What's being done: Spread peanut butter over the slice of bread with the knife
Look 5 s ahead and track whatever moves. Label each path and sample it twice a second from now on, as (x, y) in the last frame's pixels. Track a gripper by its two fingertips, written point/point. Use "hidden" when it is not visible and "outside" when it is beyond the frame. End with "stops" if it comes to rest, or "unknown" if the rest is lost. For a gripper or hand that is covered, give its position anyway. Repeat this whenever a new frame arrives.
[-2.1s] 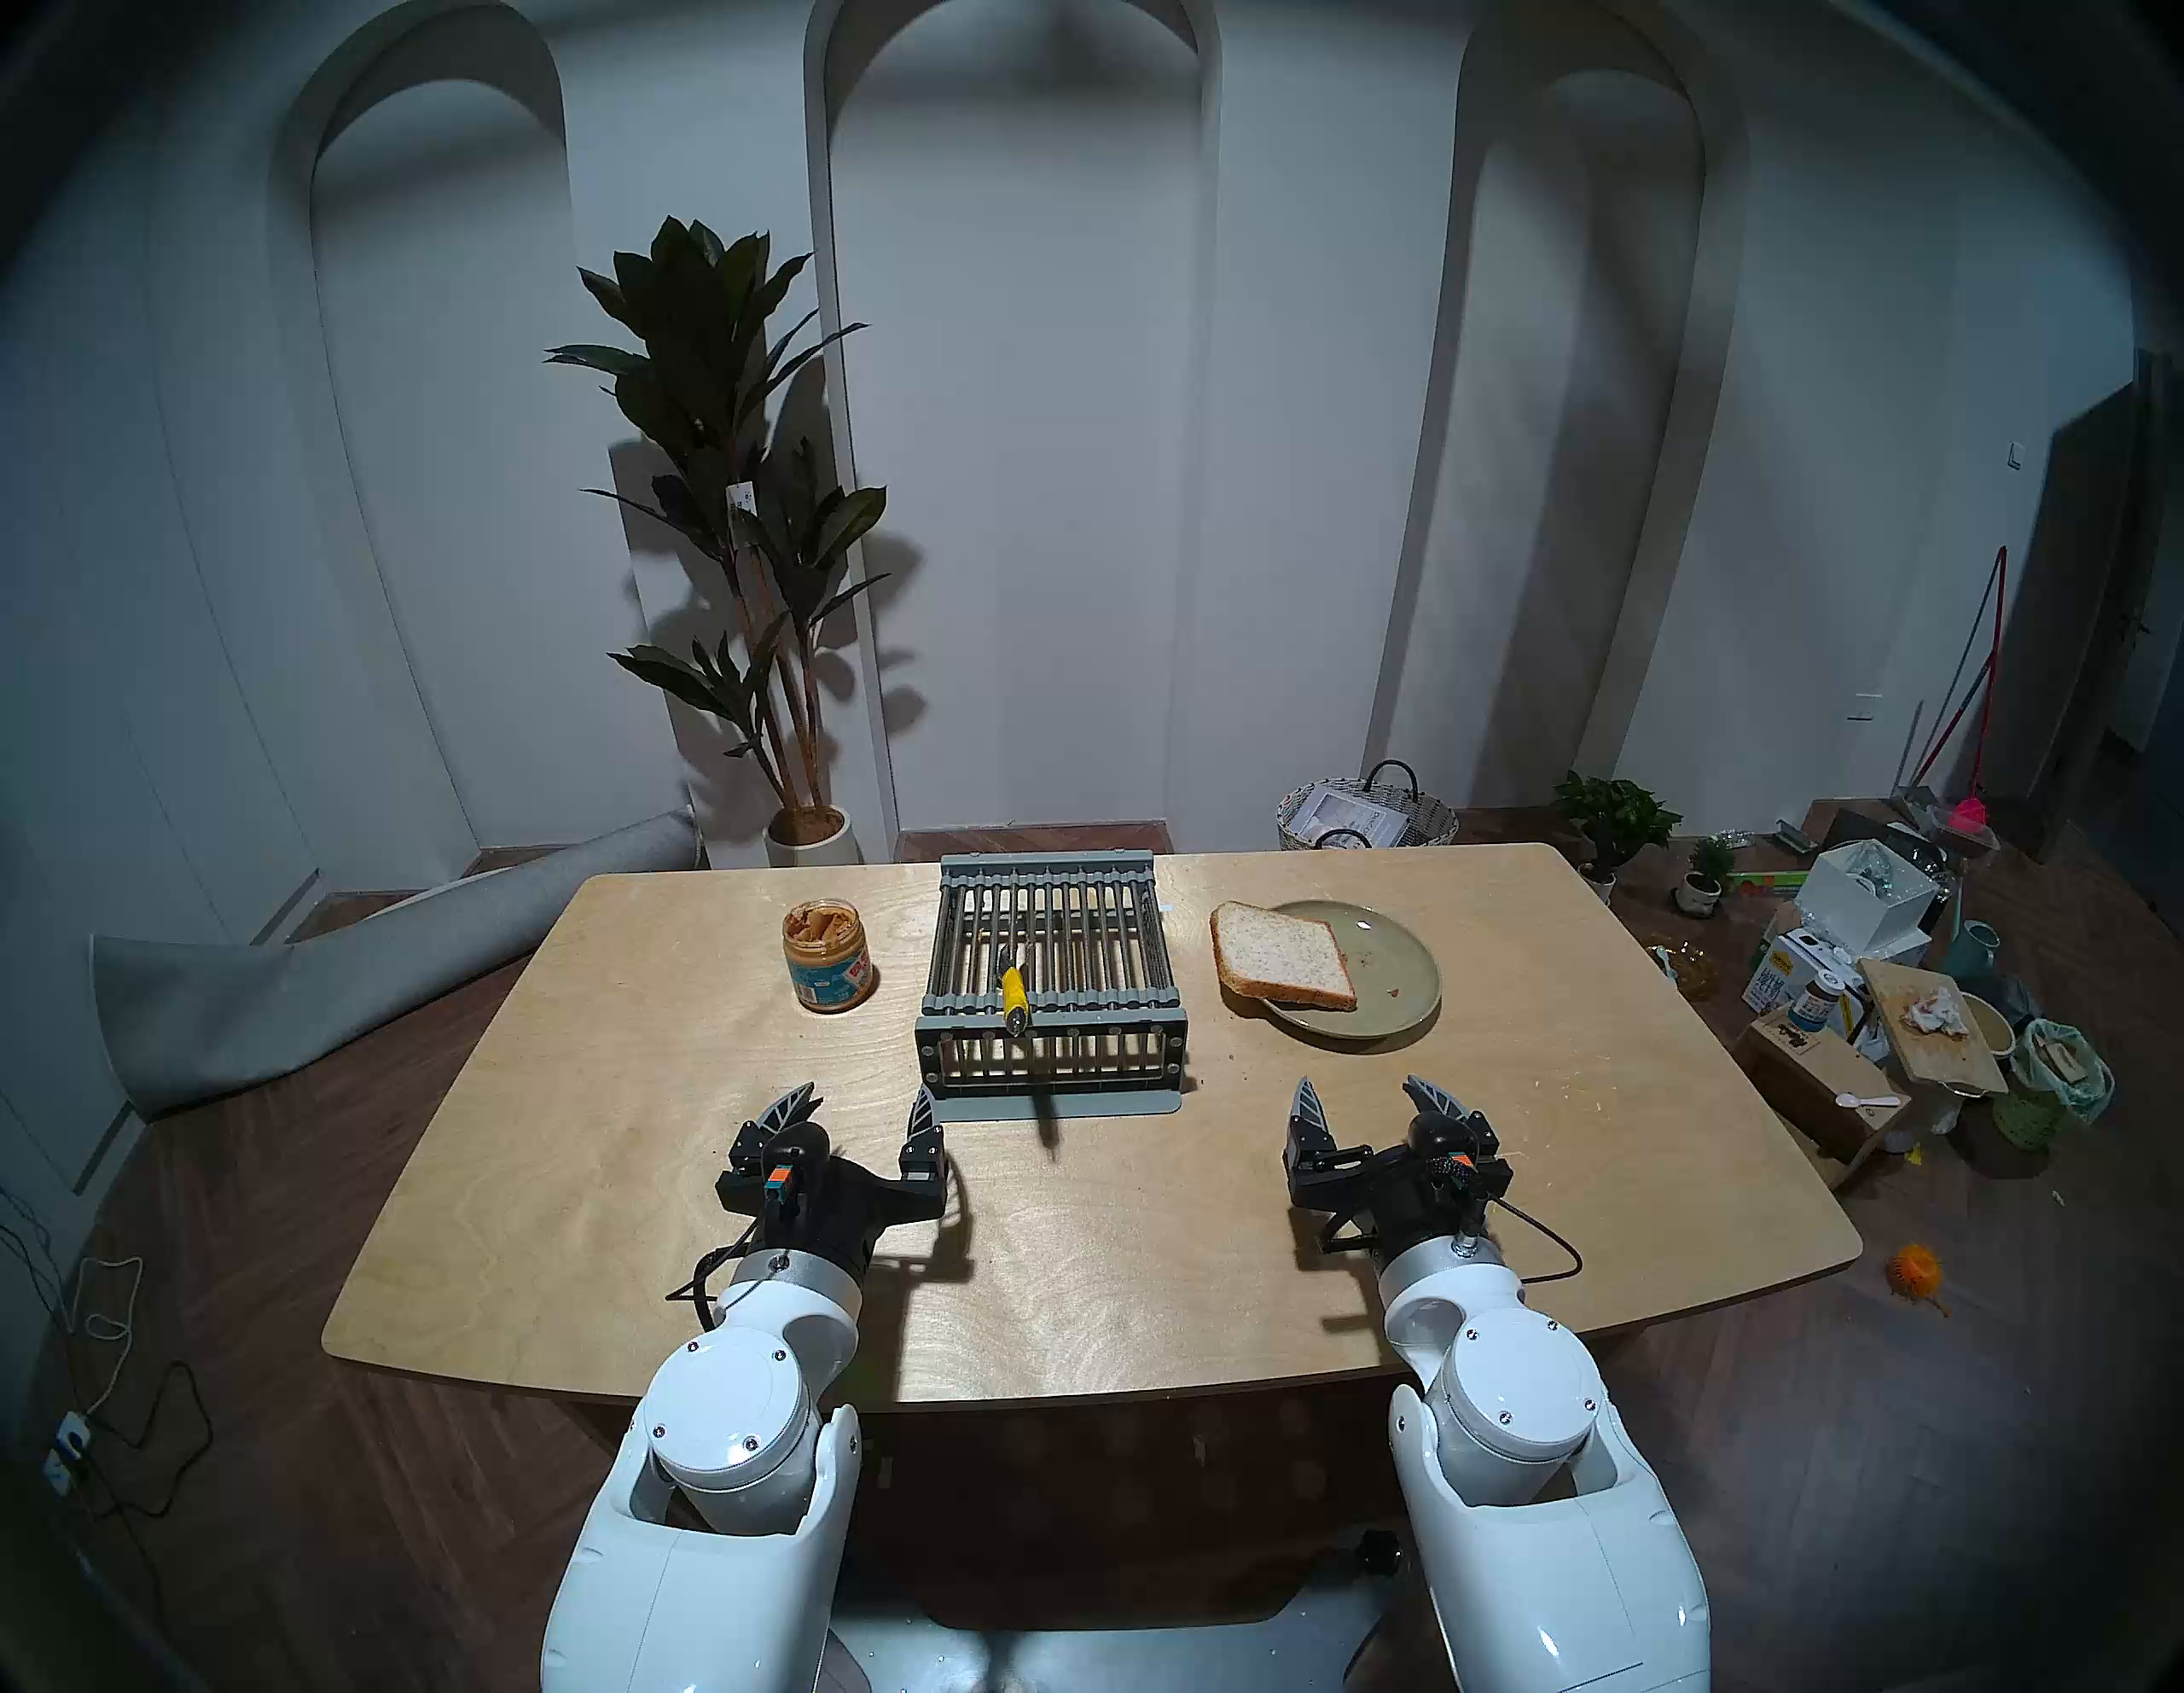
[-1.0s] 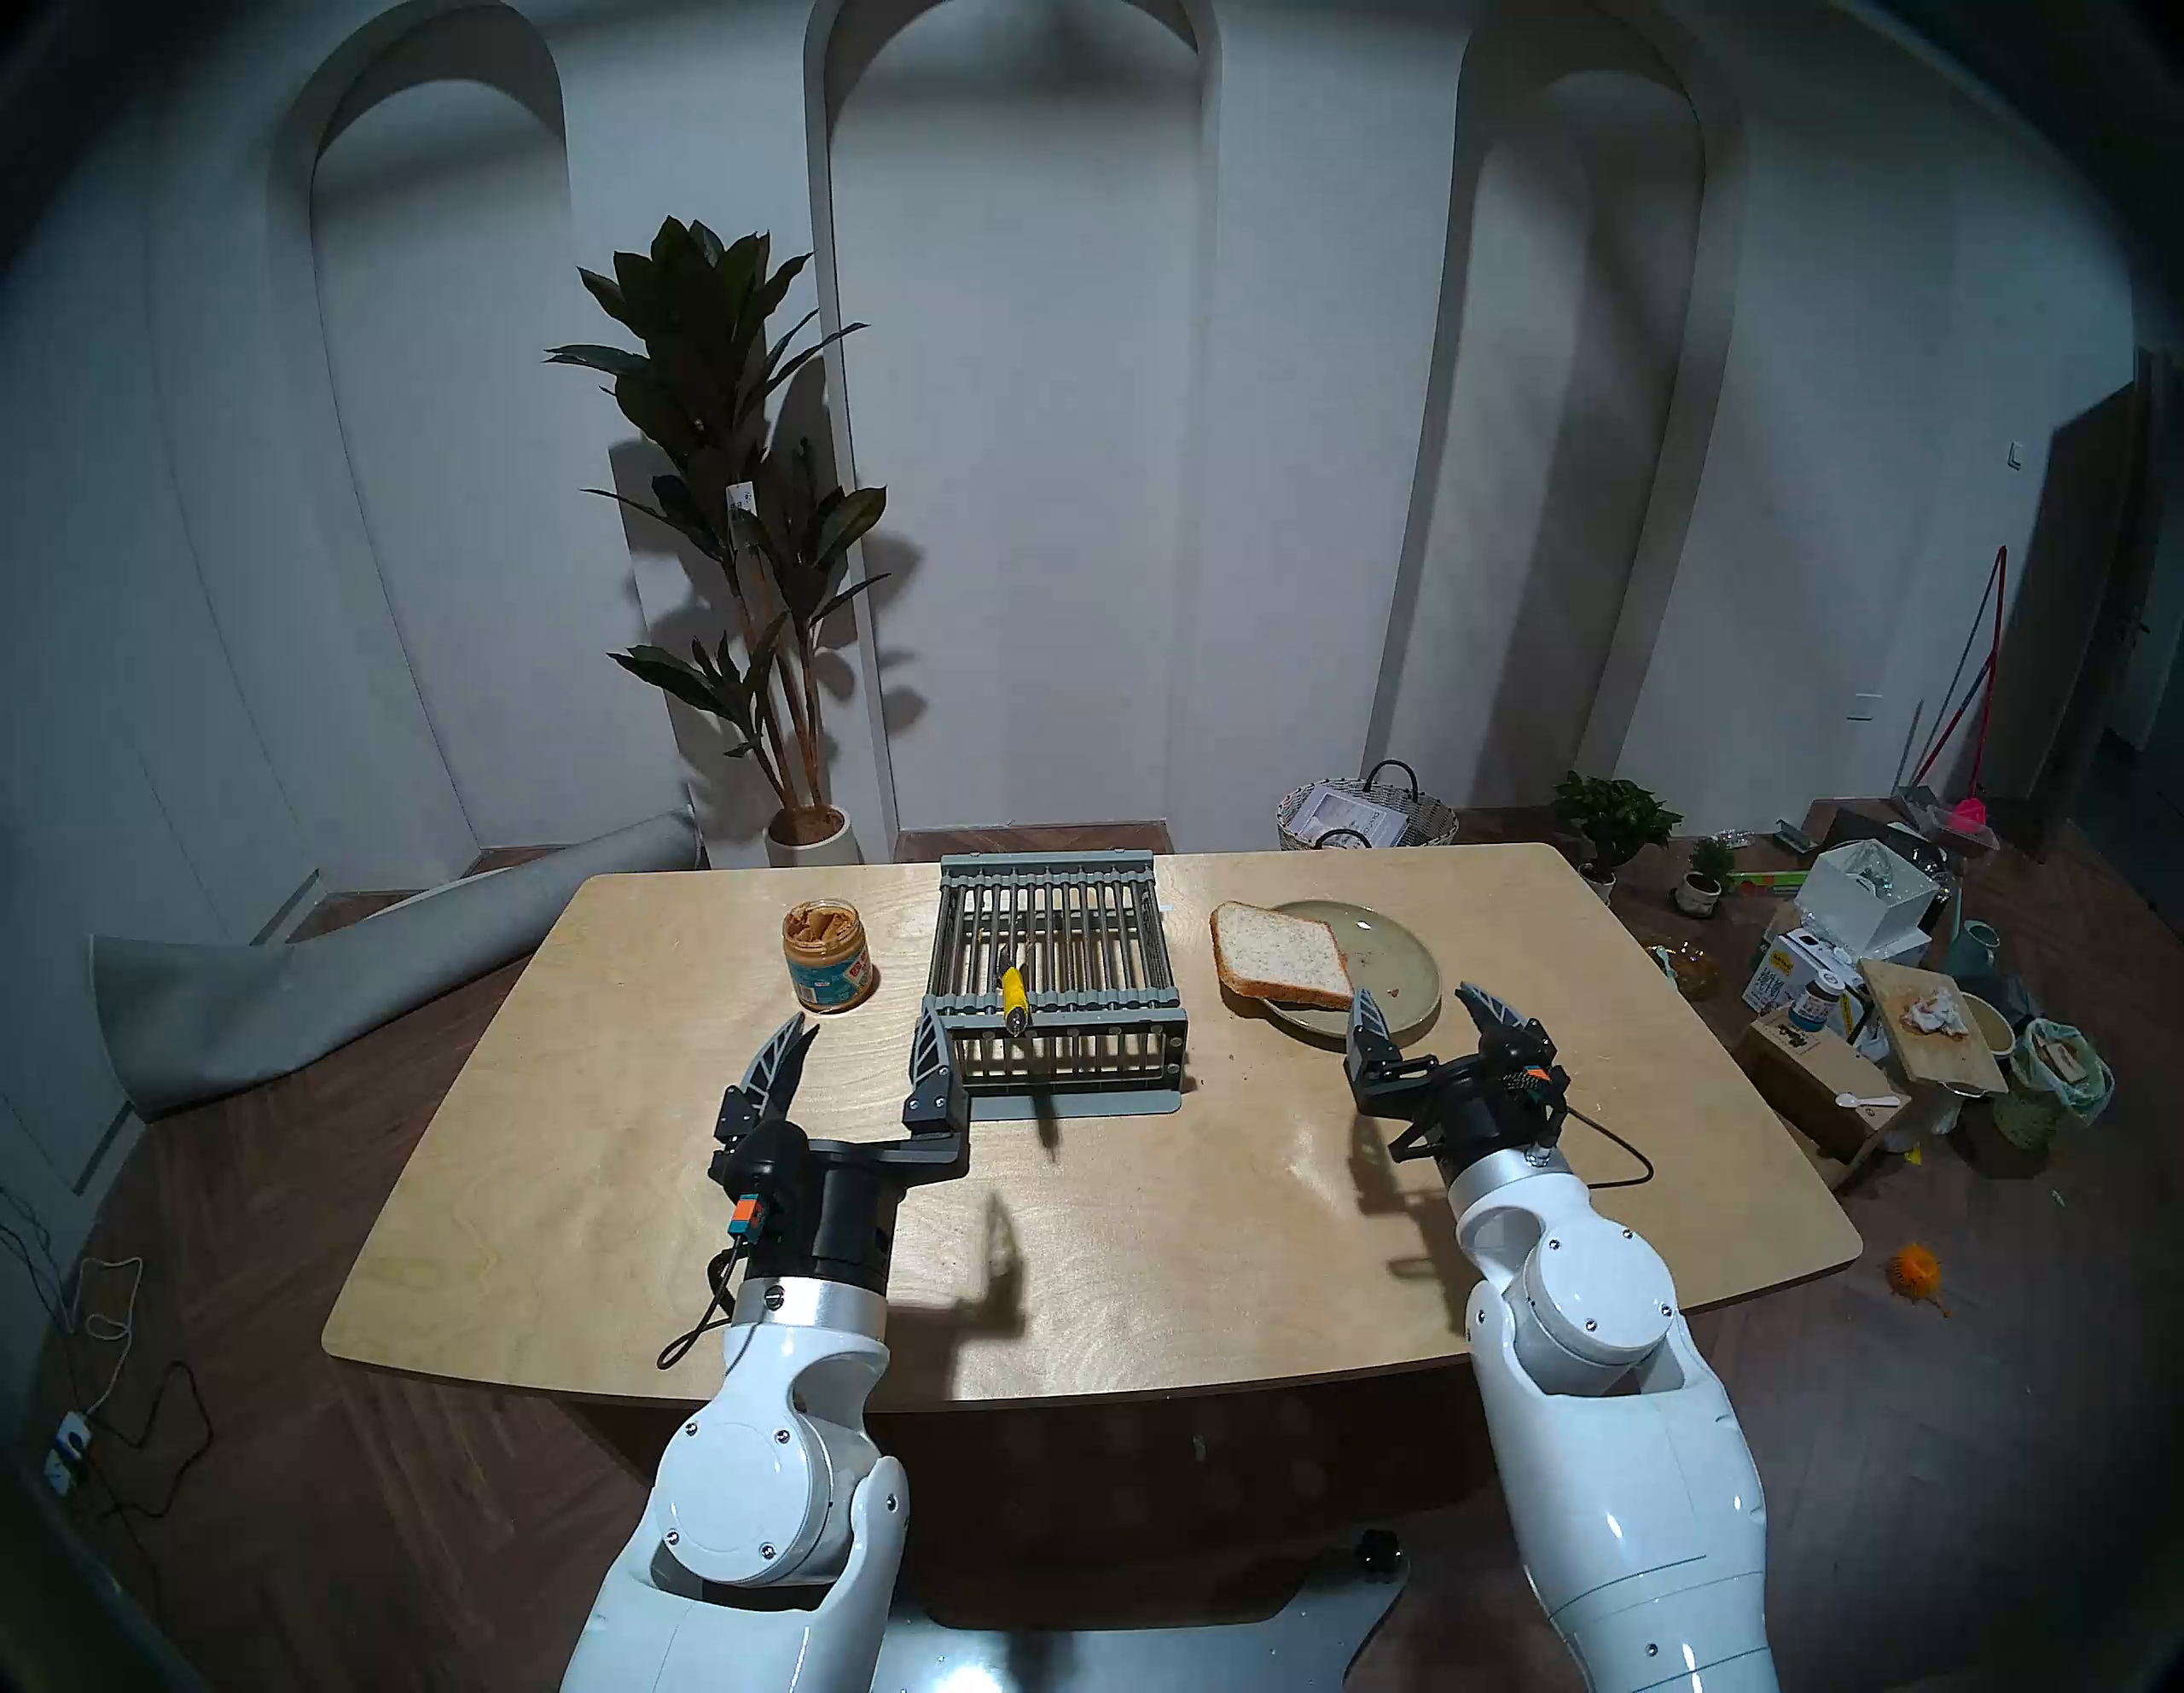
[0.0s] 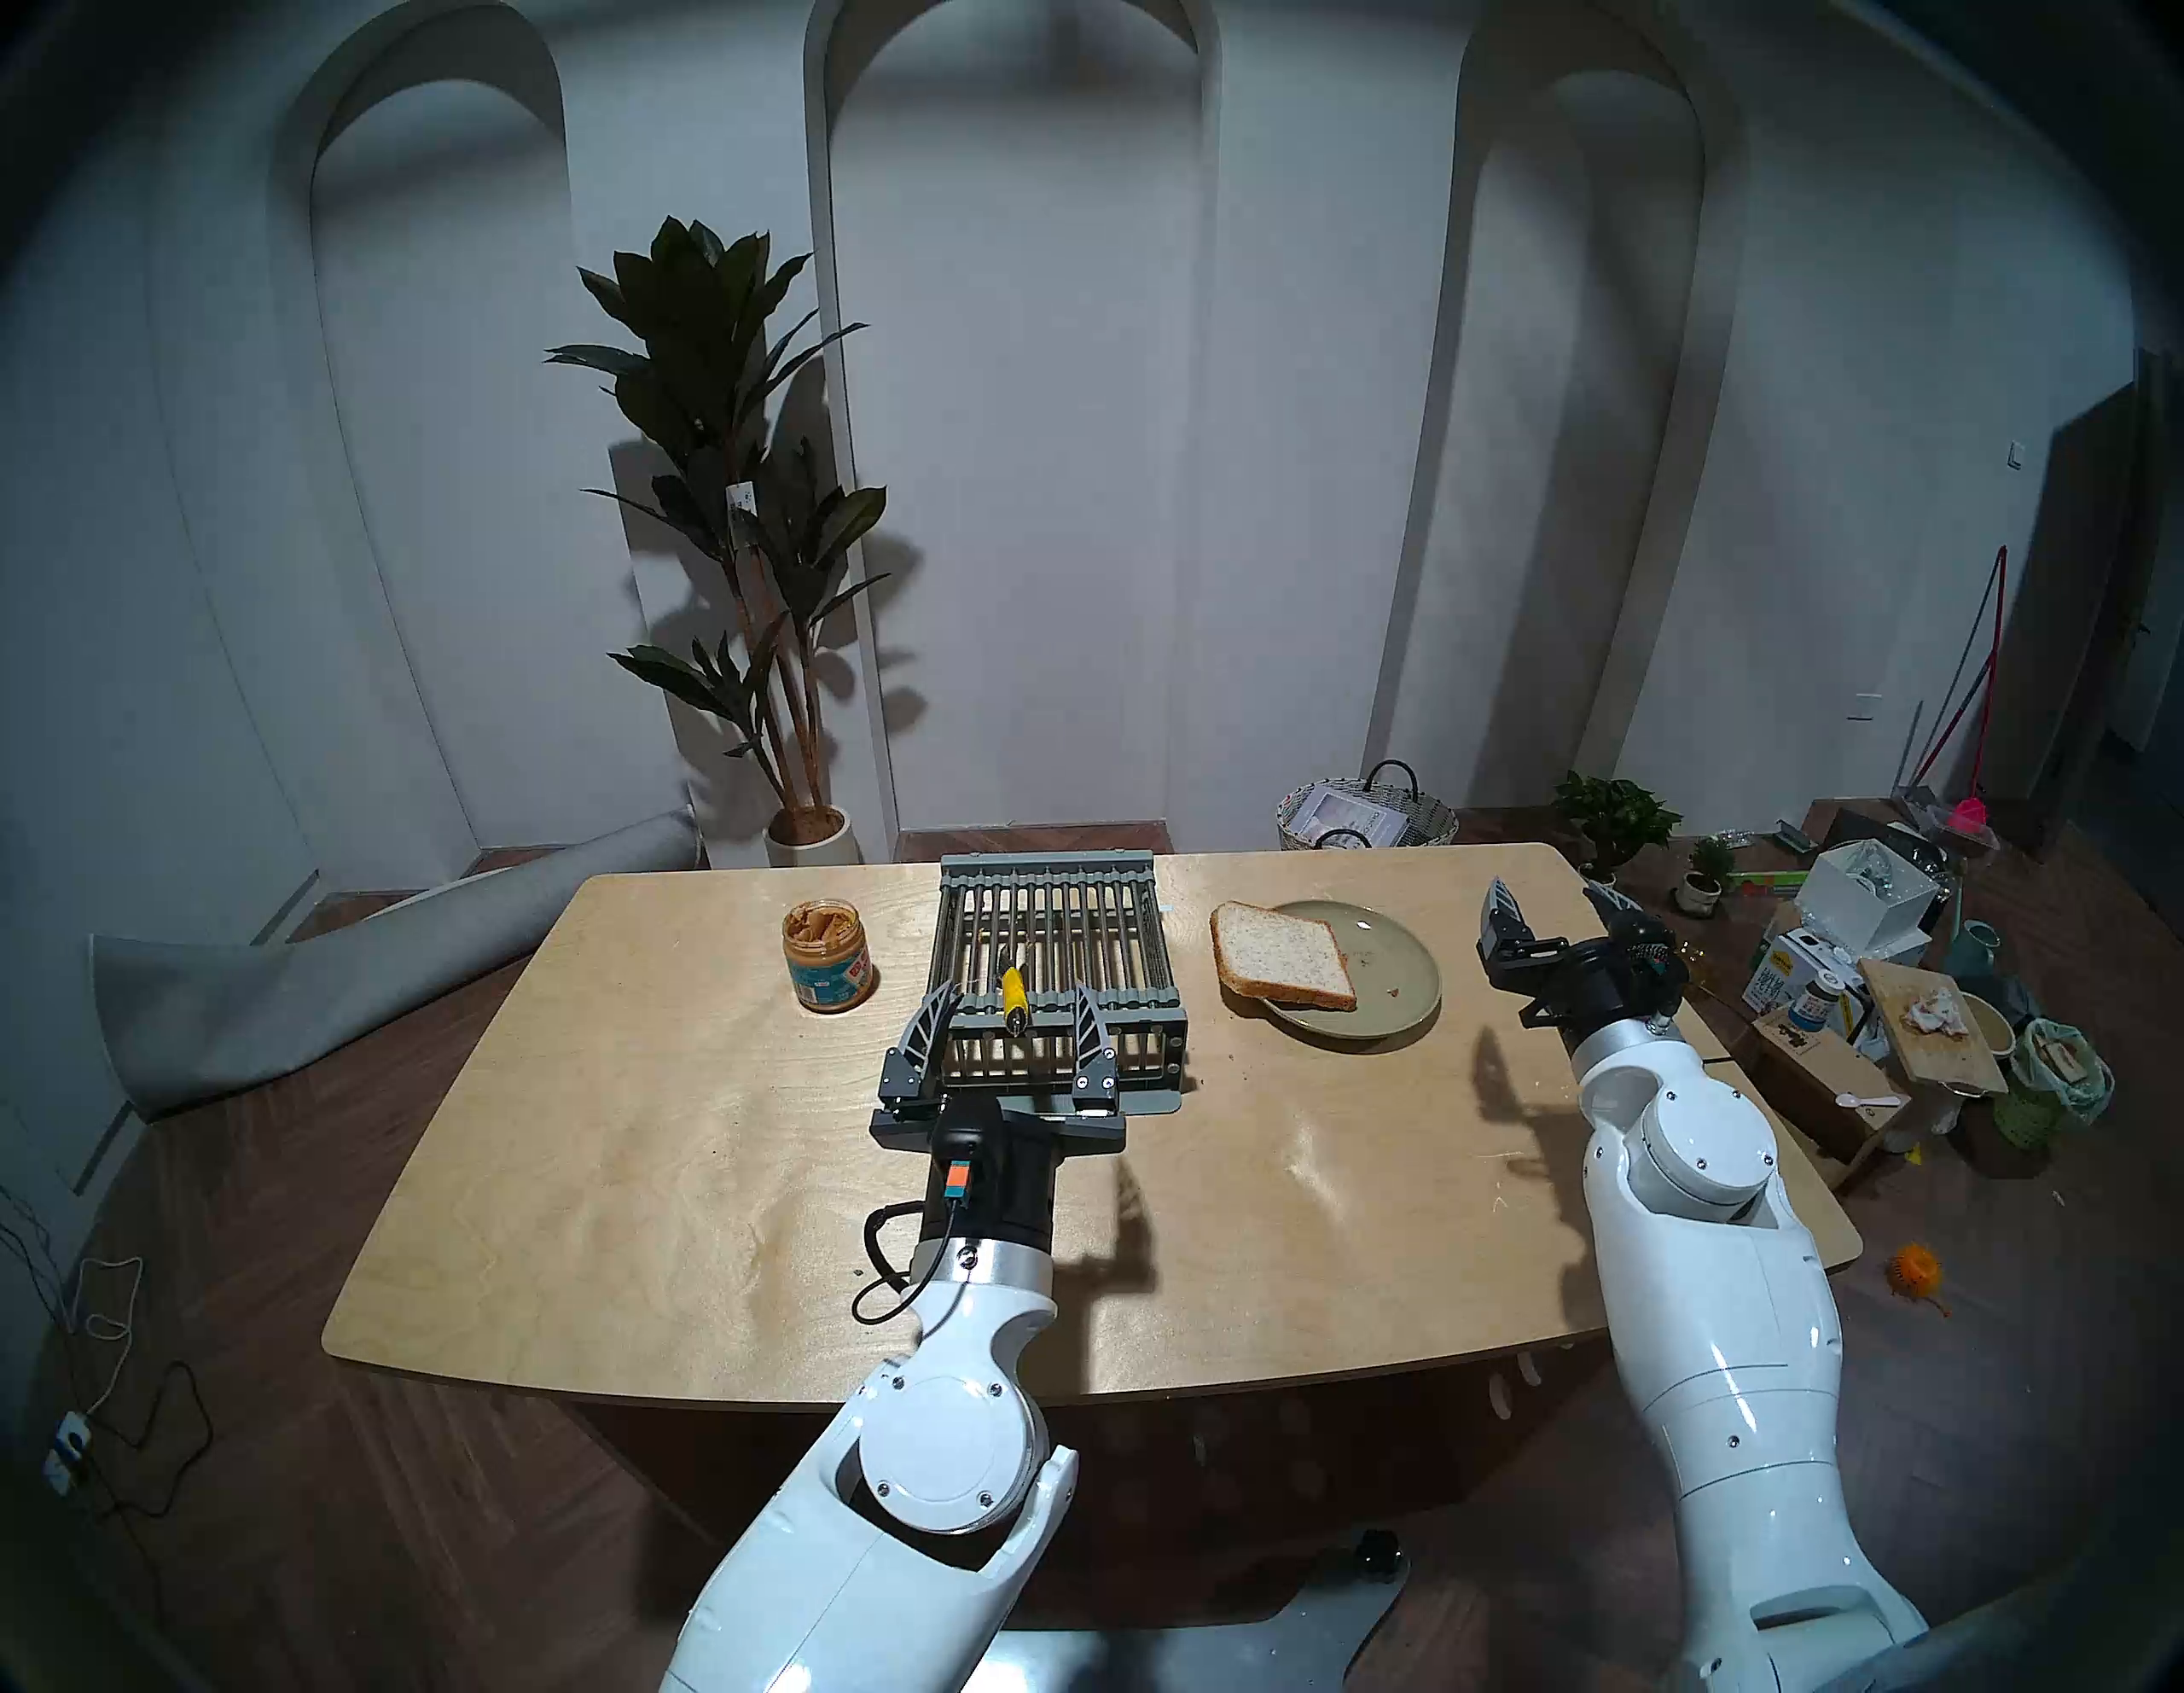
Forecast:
robot's left gripper: (951, 985)/(1070, 984) (936, 994)/(1049, 981) (930, 992)/(1038, 964) (943, 988)/(1048, 955) (931, 990)/(1029, 952) (955, 986)/(1053, 951) (966, 983)/(1064, 949) (984, 968)/(1056, 943) (998, 962)/(1048, 945) (982, 952)/(1031, 934) (992, 938)/(1007, 932)
robot's right gripper: (1573, 875)/(1484, 872) (1583, 851)/(1496, 849) (1593, 828)/(1505, 827) (1618, 815)/(1527, 815) (1628, 806)/(1535, 803) (1636, 811)/(1543, 806) stops

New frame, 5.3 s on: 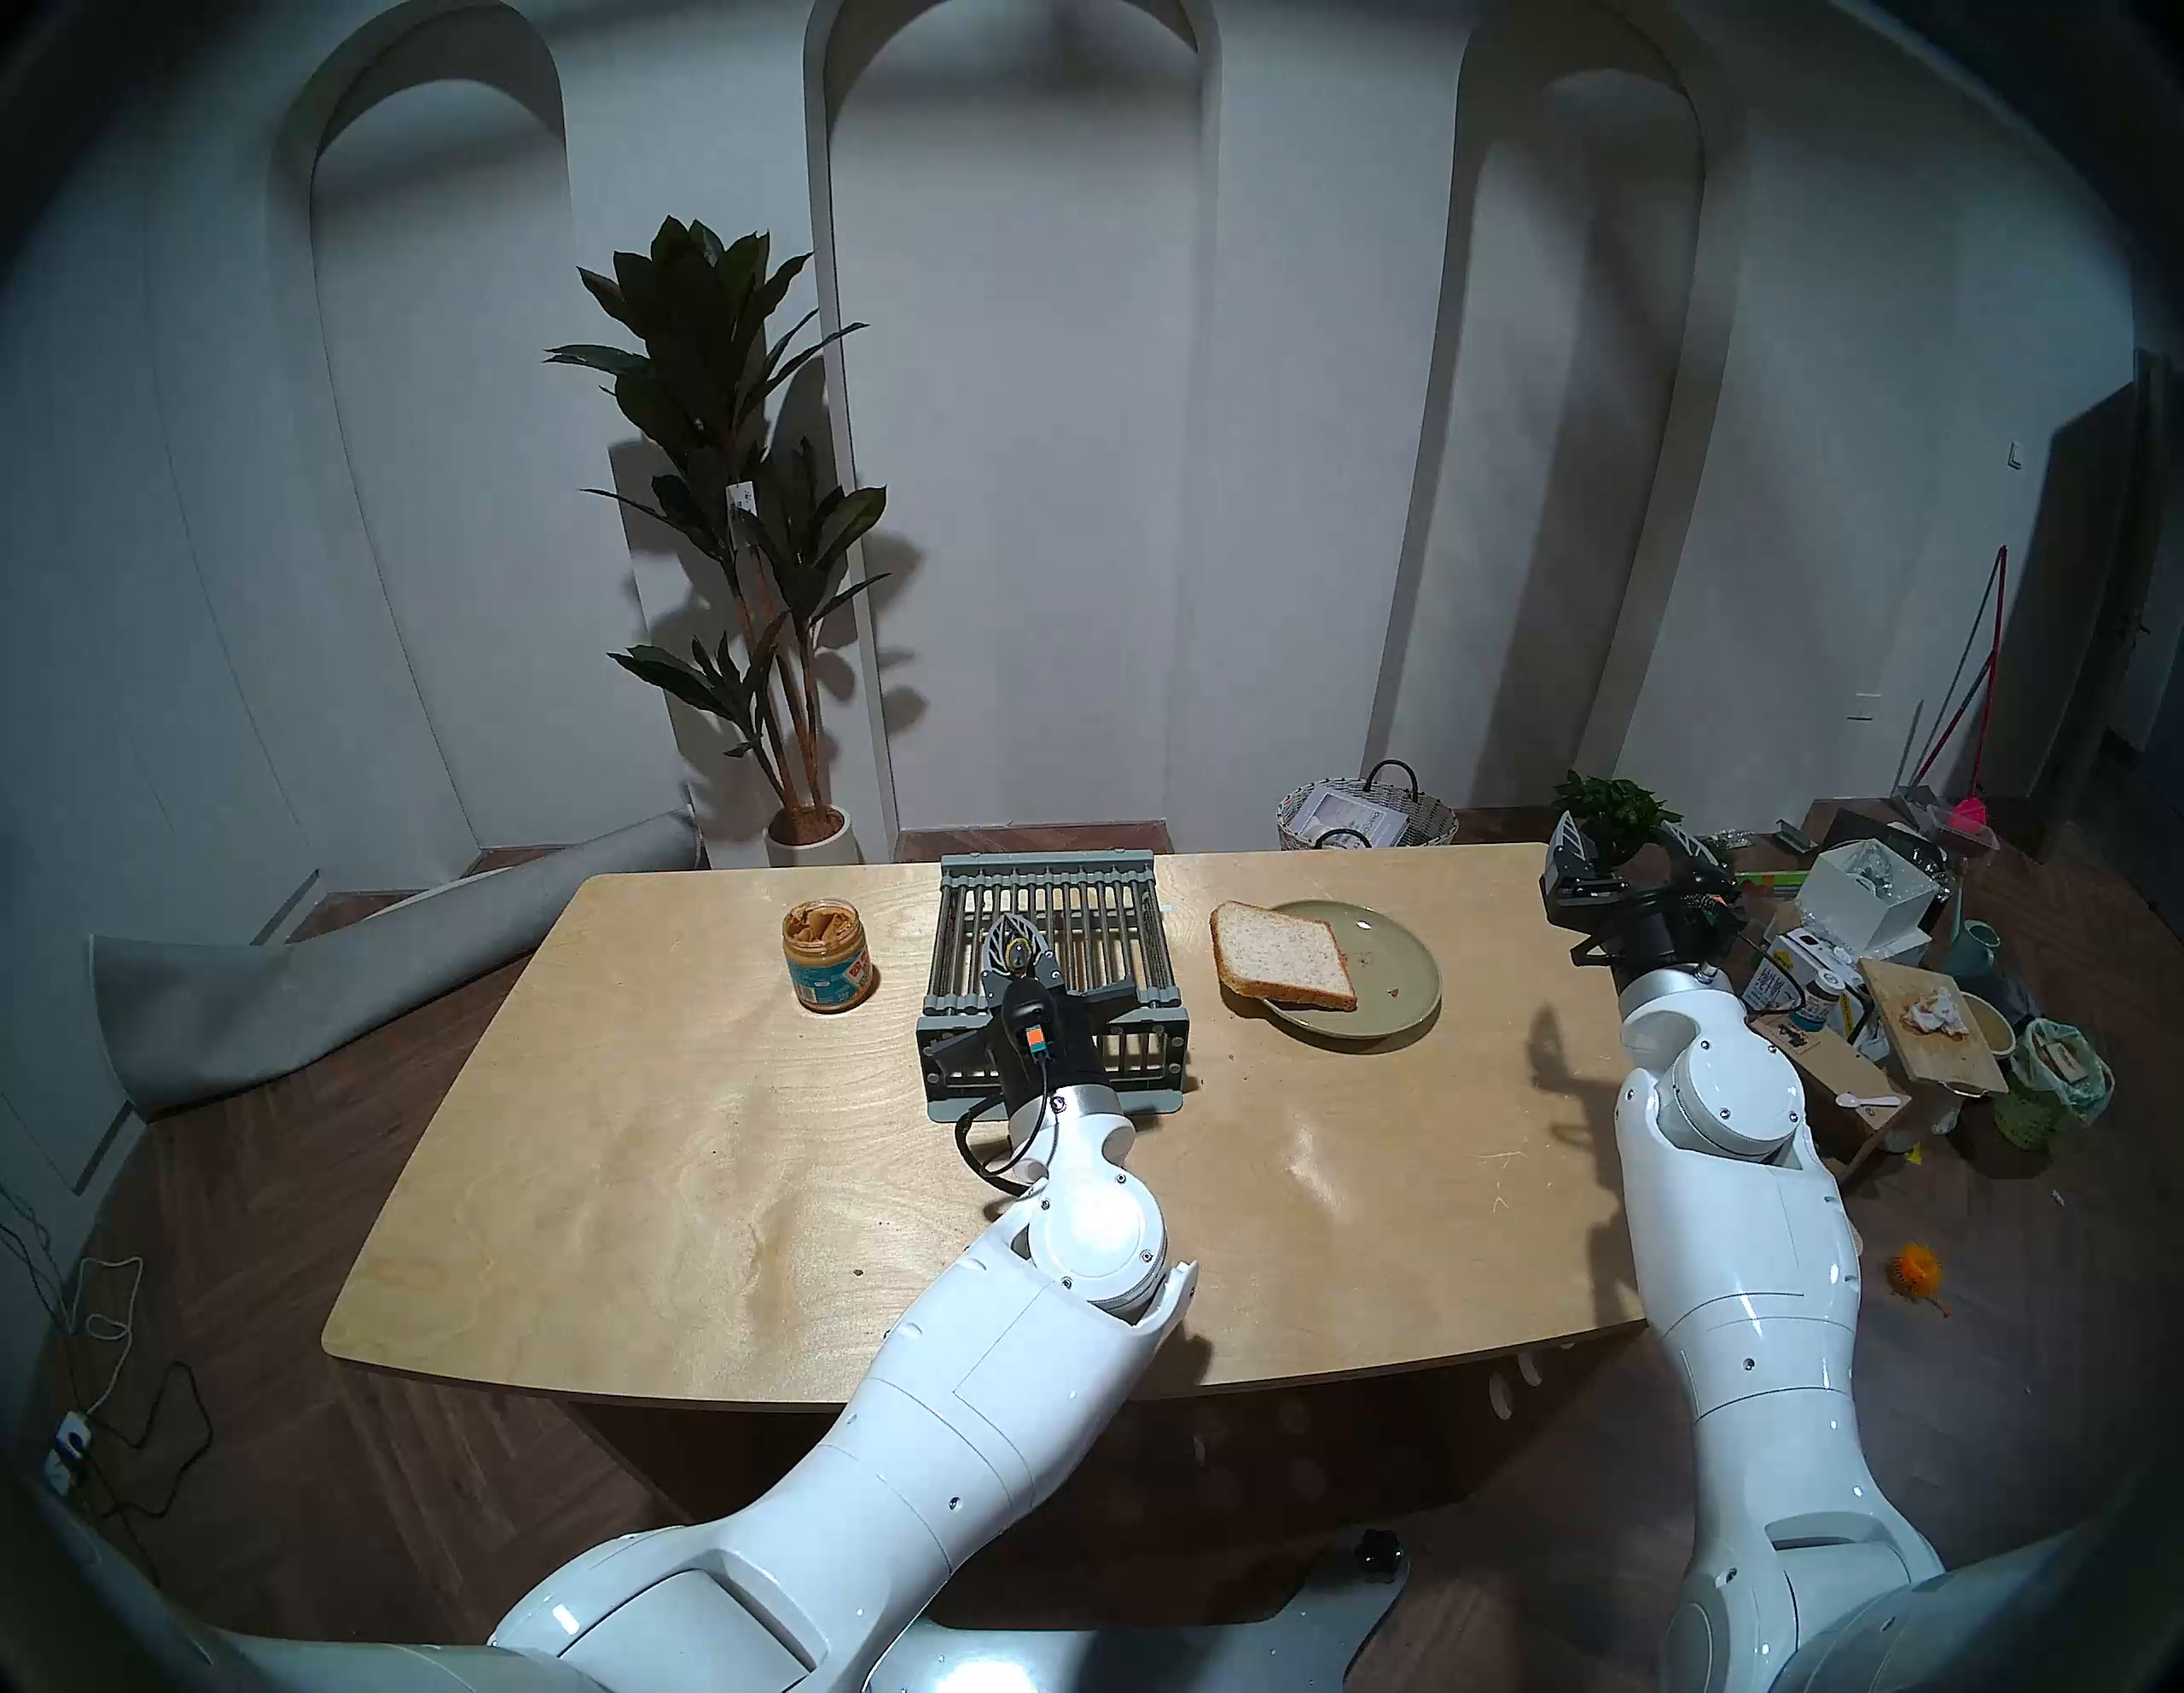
yellow-handled knife: (1024, 993) (1022, 972) (1008, 935) (927, 879) (846, 823) (823, 817) (815, 824) (822, 826) (835, 842) (844, 859) (843, 877)
robot's left gripper: (992, 922)/(1004, 917) (1000, 901)/(1013, 898) (988, 859)/(1000, 857) (938, 780)/(949, 778) (814, 711)/(827, 709) (804, 753)/(816, 755) (808, 765)/(818, 768) (830, 750)/(839, 754) (853, 781)/(862, 786) (872, 798)/(880, 803) (875, 819)/(882, 825)
robot's right gripper: (1645, 816)/(1552, 808) (1654, 828)/(1562, 815) (1636, 836)/(1545, 820) (1602, 844)/(1511, 829) (1548, 858)/(1456, 845) (1510, 873)/(1417, 859) (1528, 862)/(1432, 847) stops

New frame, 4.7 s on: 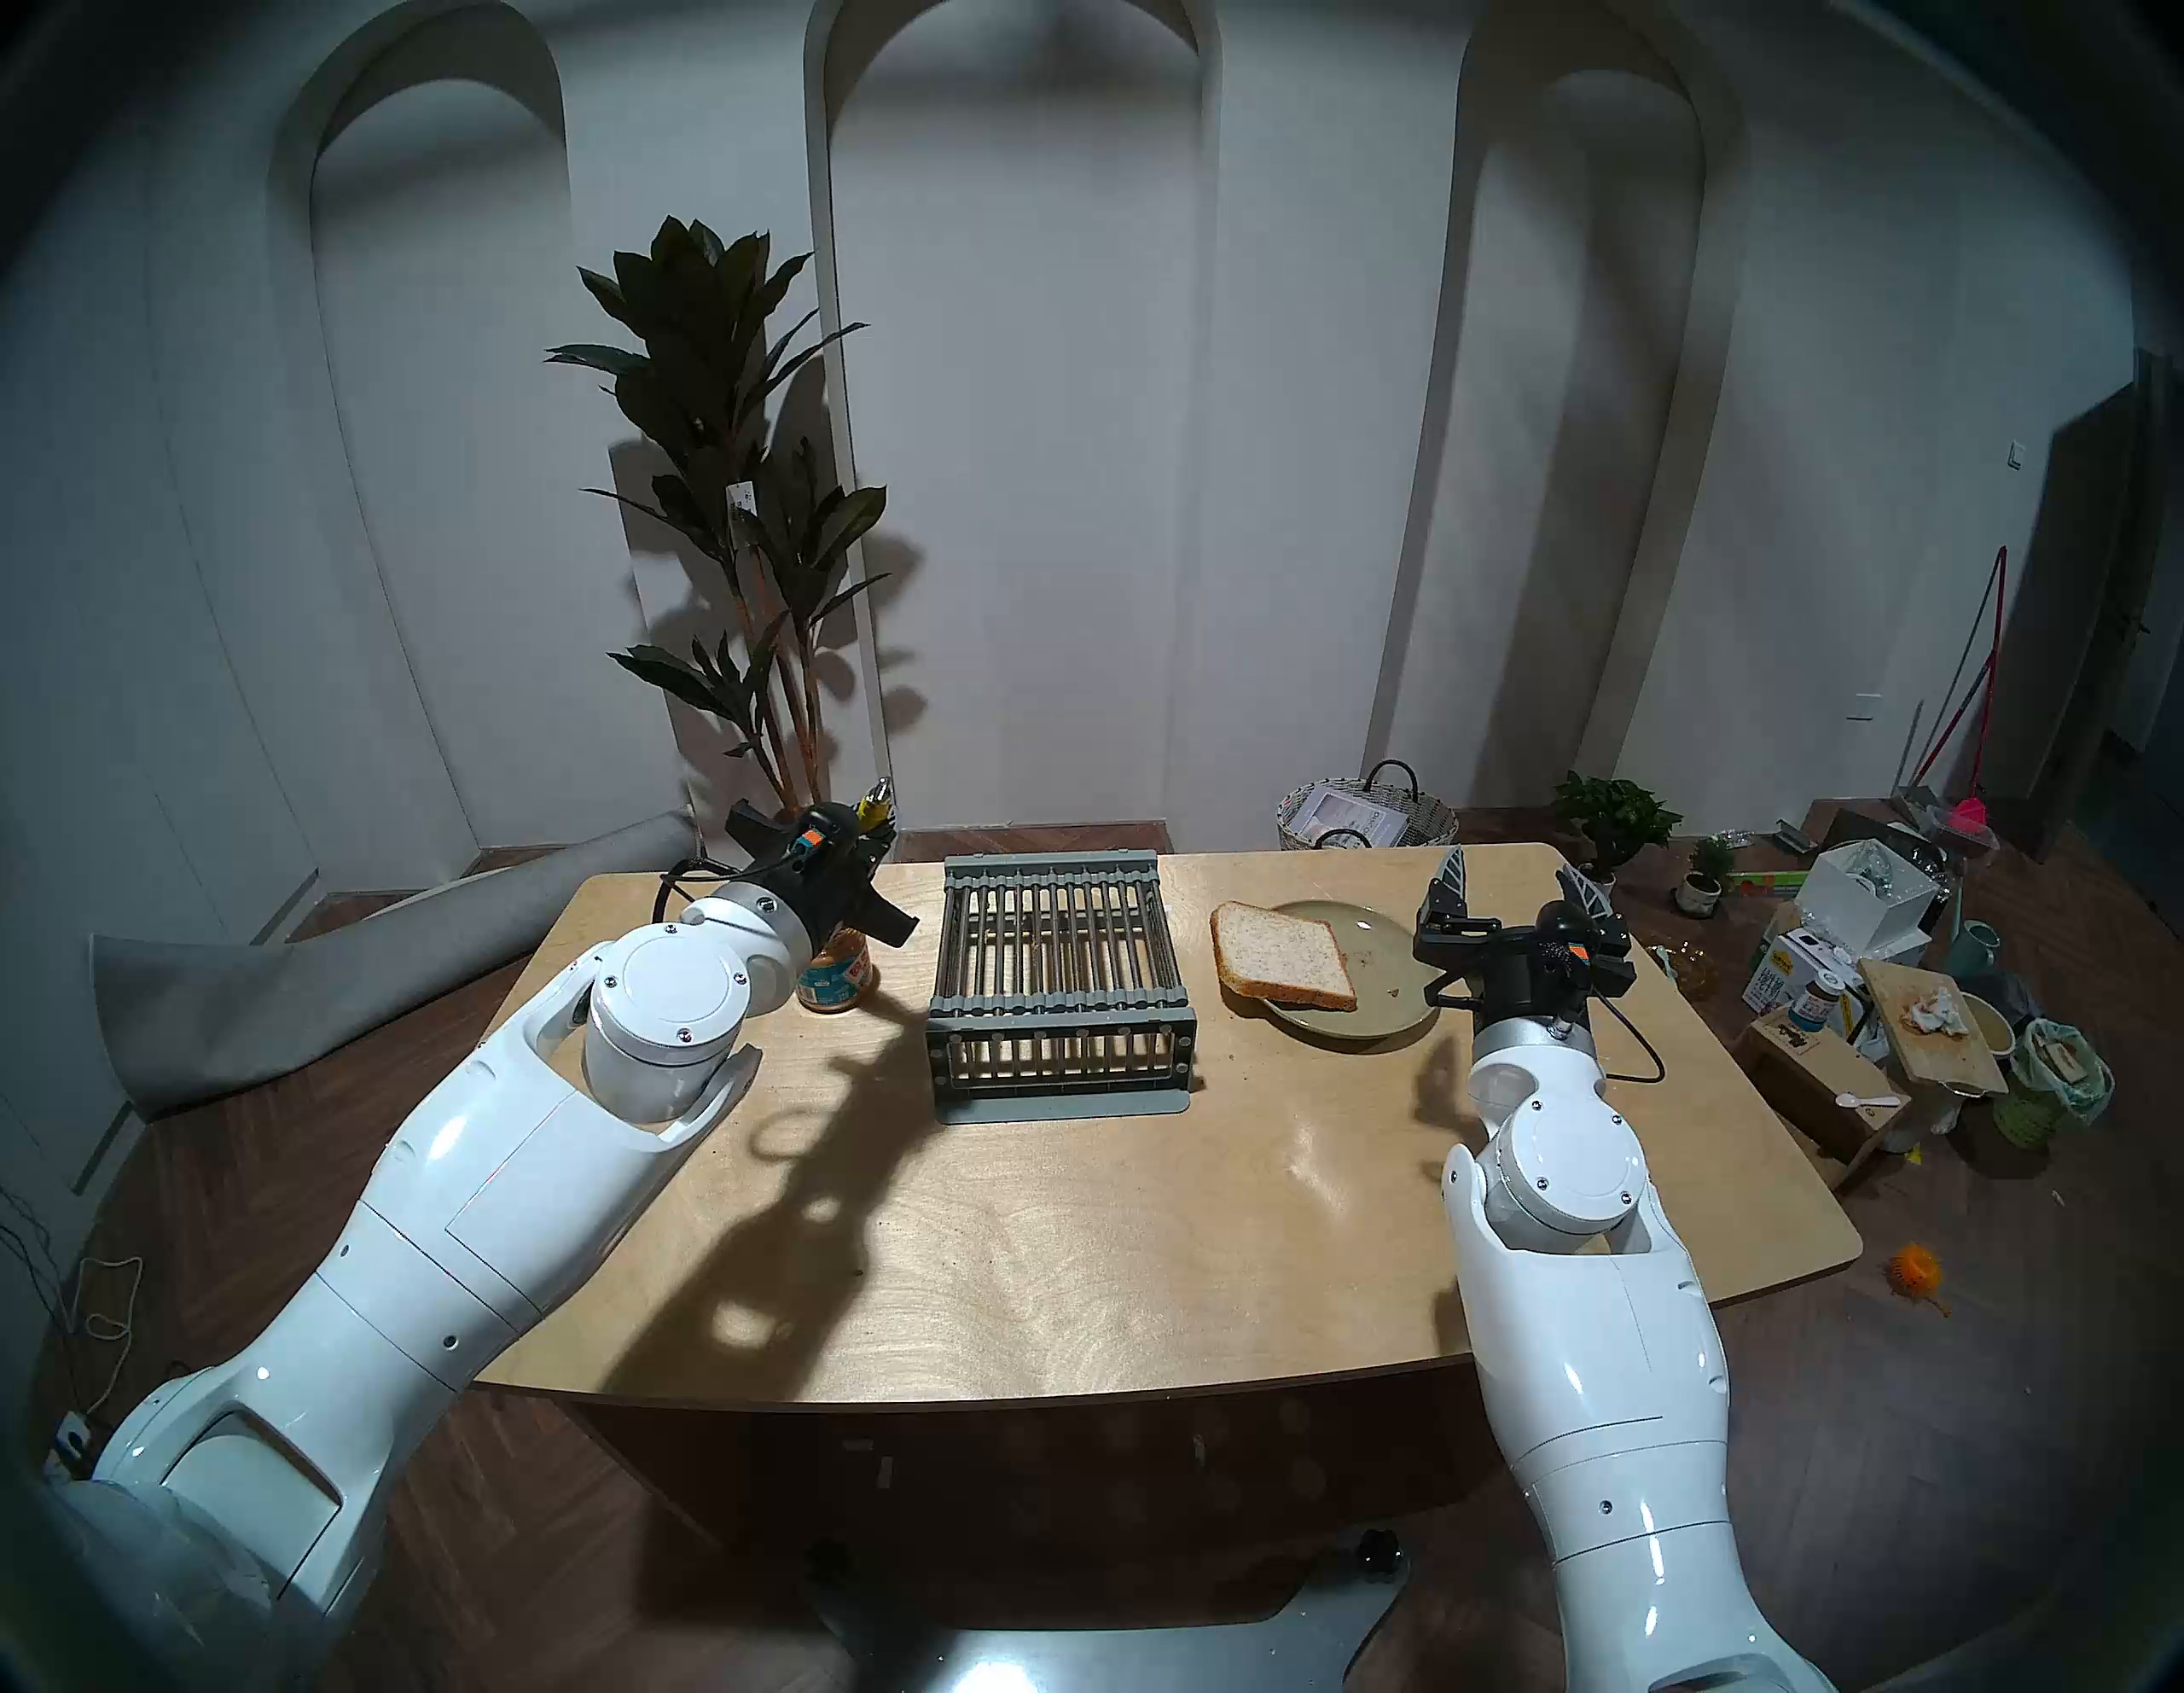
yellow-handled knife: (846, 864) (841, 886) (842, 907) (839, 913) (830, 907) (822, 900) (819, 892) (817, 884) (817, 890) (819, 904) (822, 919)
robot's left gripper: (877, 805)/(885, 810) (870, 830)/(877, 835) (872, 855)/(878, 861) (865, 856)/(871, 862) (858, 848)/(864, 855) (857, 840)/(862, 846) (856, 826)/(861, 833) (849, 811)/(854, 817) (863, 813)/(869, 819) (861, 839)/(867, 845) (863, 865)/(869, 872)

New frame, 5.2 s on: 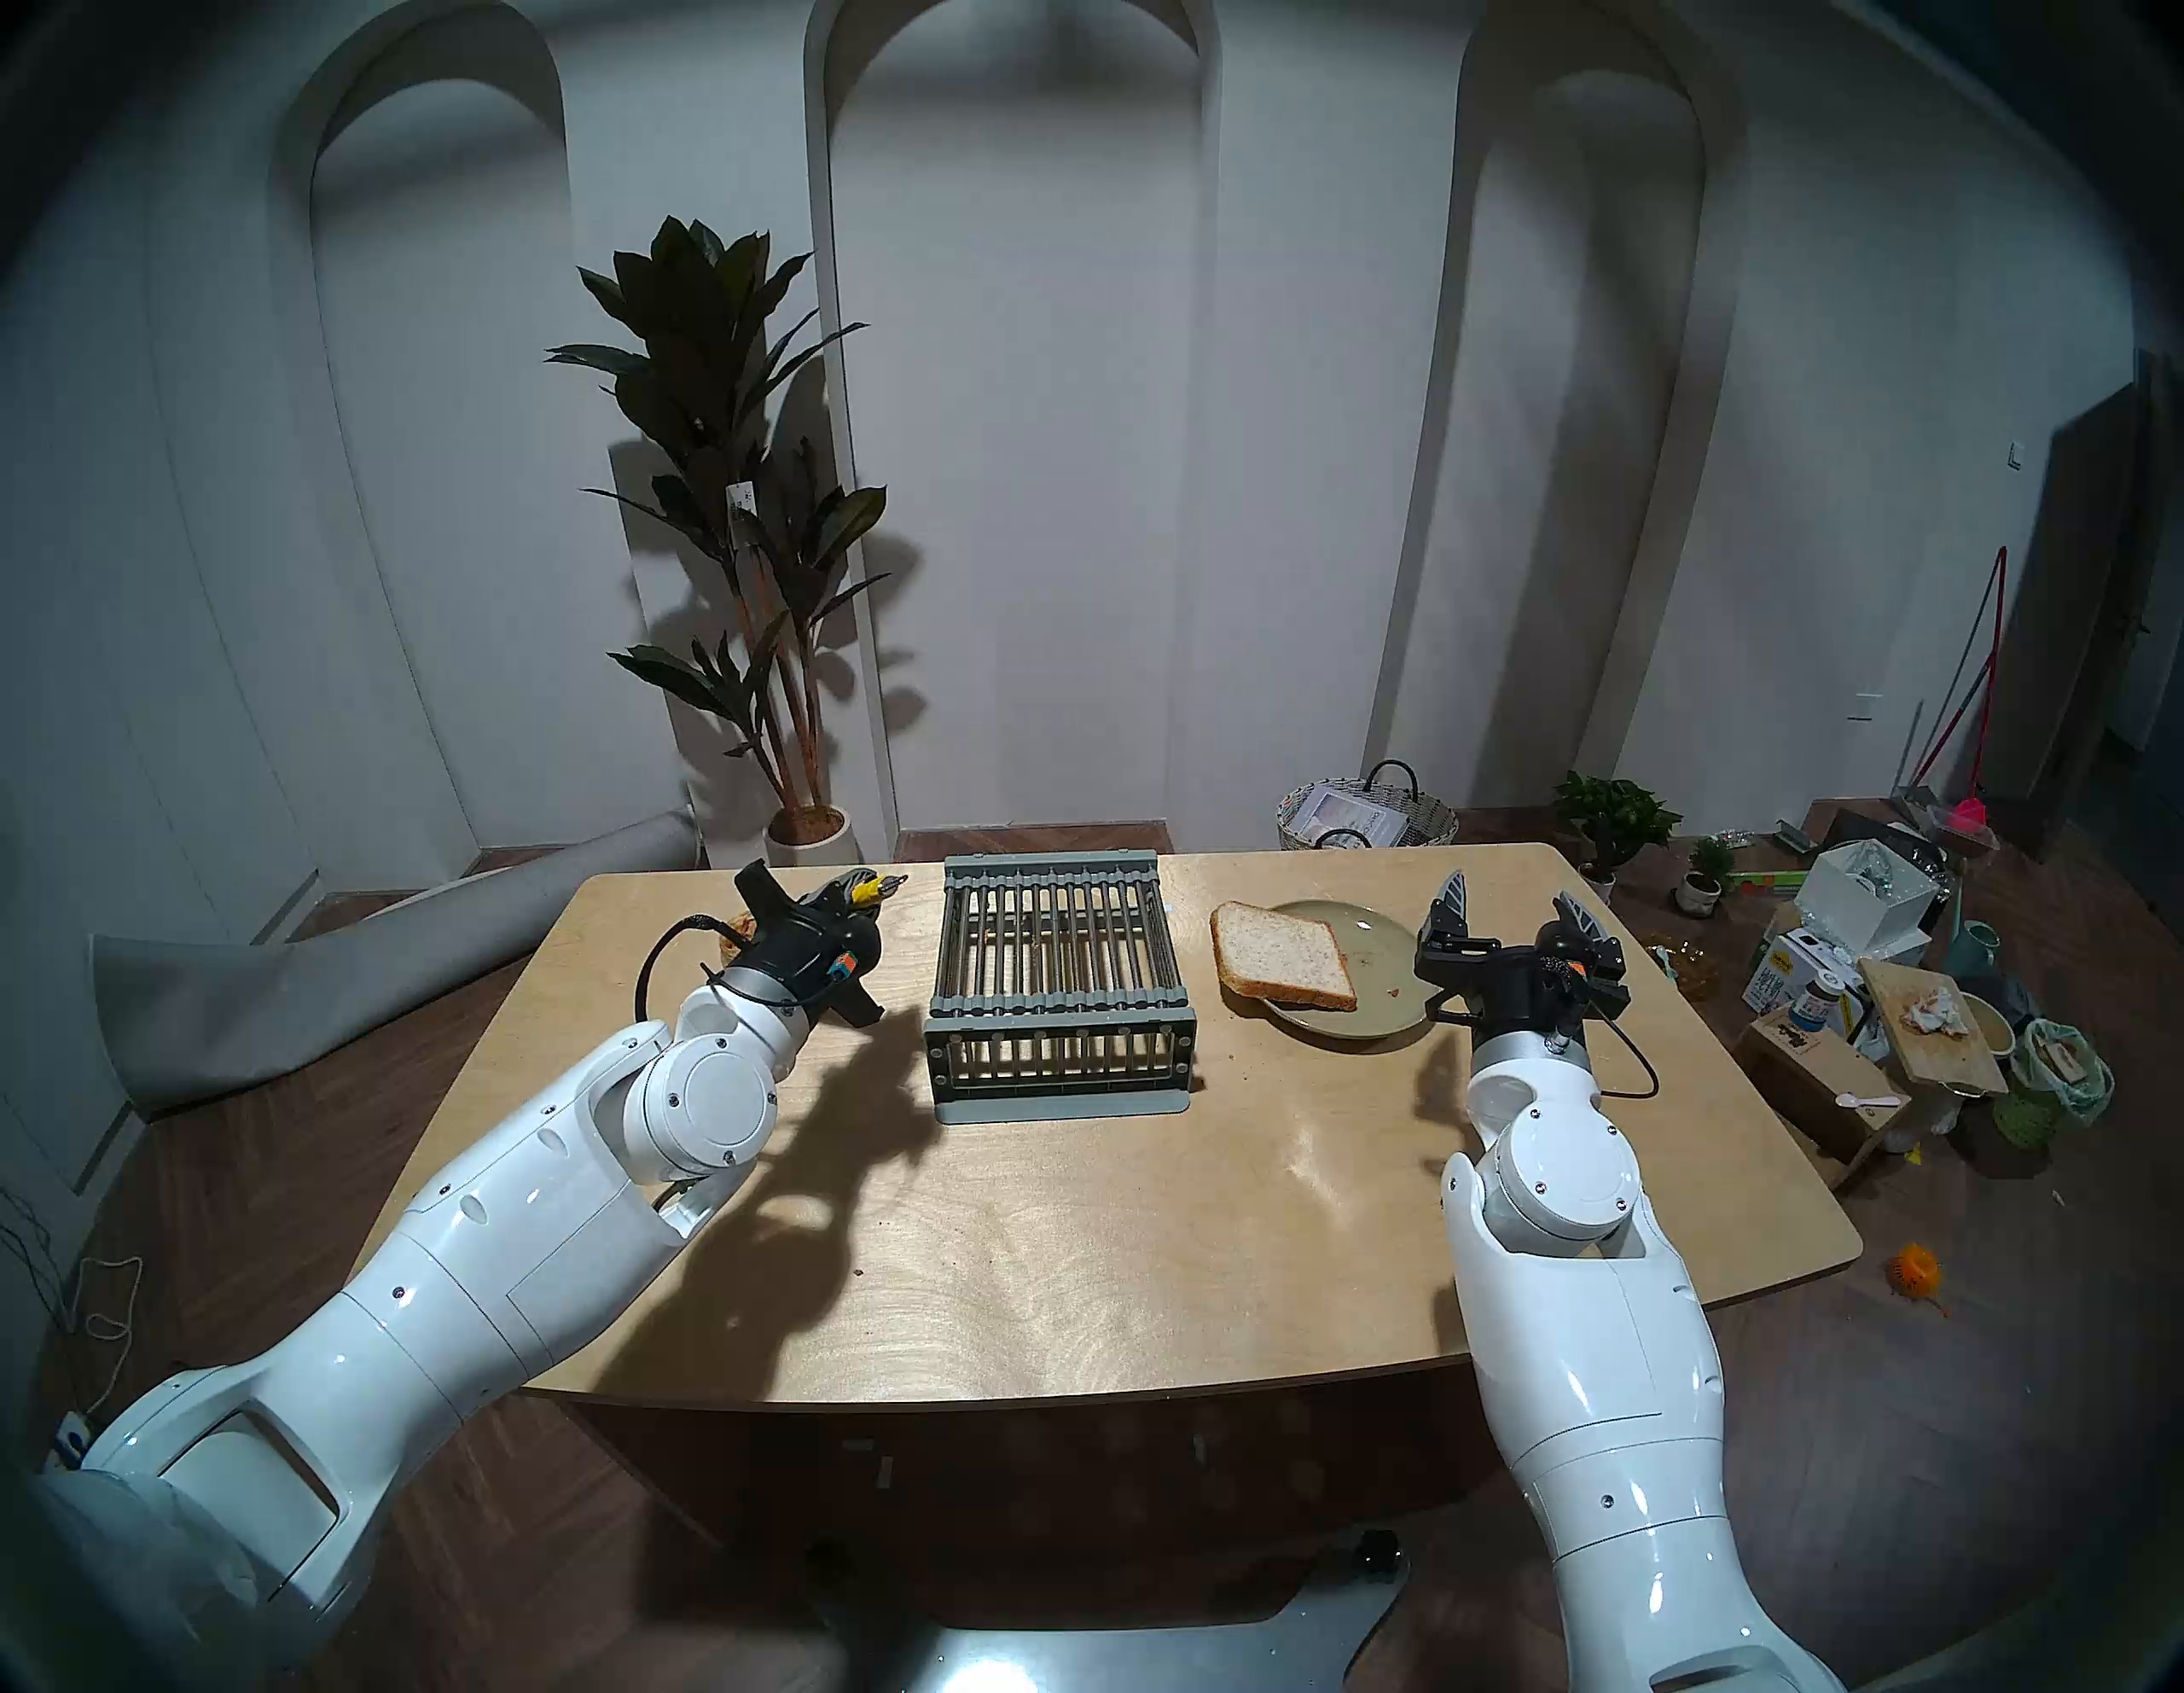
yellow-handled knife: (822, 925) (819, 918) (822, 918) (829, 908) (861, 857) (893, 806) (925, 754) (1006, 768) (1092, 755) (1147, 745) (1203, 752)
robot's left gripper: (862, 876)/(867, 882) (857, 866)/(862, 872) (859, 864)/(863, 870) (870, 851)/(875, 857) (890, 811)/(895, 817) (898, 682)/(906, 688) (937, 662)/(946, 666) (1017, 674)/(1027, 676) (1108, 662)/(1117, 664) (1151, 646)/(1159, 647) (1210, 661)/(1218, 662)
robot's right gripper: (1542, 888)/(1446, 869) (1540, 894)/(1444, 873) (1541, 897)/(1445, 875) (1550, 896)/(1454, 875) (1550, 894)/(1455, 874) (1517, 864)/(1421, 848) (1555, 847)/(1463, 828) (1589, 857)/(1506, 836) (1632, 895)/(1553, 872) (1605, 949)/(1539, 915) (1551, 977)/(1492, 936)

